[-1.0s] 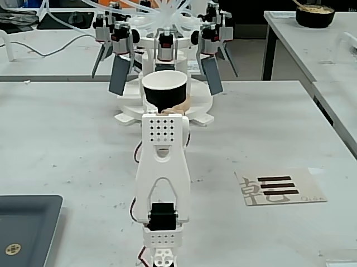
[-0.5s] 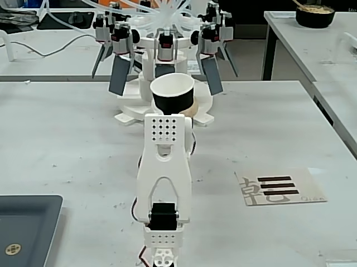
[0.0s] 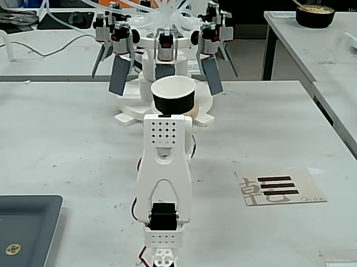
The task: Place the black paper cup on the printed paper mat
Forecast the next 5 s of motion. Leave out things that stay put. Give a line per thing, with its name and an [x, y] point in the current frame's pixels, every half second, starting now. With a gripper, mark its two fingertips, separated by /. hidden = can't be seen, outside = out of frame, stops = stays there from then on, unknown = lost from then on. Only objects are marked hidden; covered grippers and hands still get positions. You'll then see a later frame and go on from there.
black paper cup: [174, 103] [173, 104] [173, 113] [174, 118] [197, 123] [232, 131] [267, 136] [277, 143] [282, 150] [283, 156] [282, 157]
gripper: [176, 101]/[176, 101] [175, 102]/[175, 103] [174, 114]/[174, 115] [173, 119]/[173, 120] [193, 118]/[192, 119] [232, 127]/[232, 128] [268, 133]/[268, 133] [281, 134]/[280, 134] [283, 143]/[283, 143] [283, 148]/[282, 149] [291, 150]/[286, 162]

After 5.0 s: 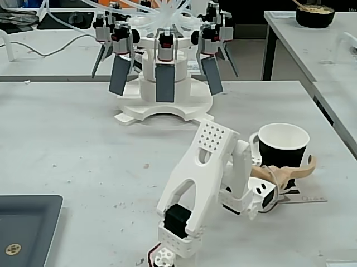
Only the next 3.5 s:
gripper: [292, 151]/[286, 165] [295, 157]/[281, 191] [286, 151]/[275, 188] [251, 130]/[247, 162] [210, 109]/[207, 134] [179, 108]/[177, 130] [178, 95]/[176, 114] [179, 85]/[178, 99]

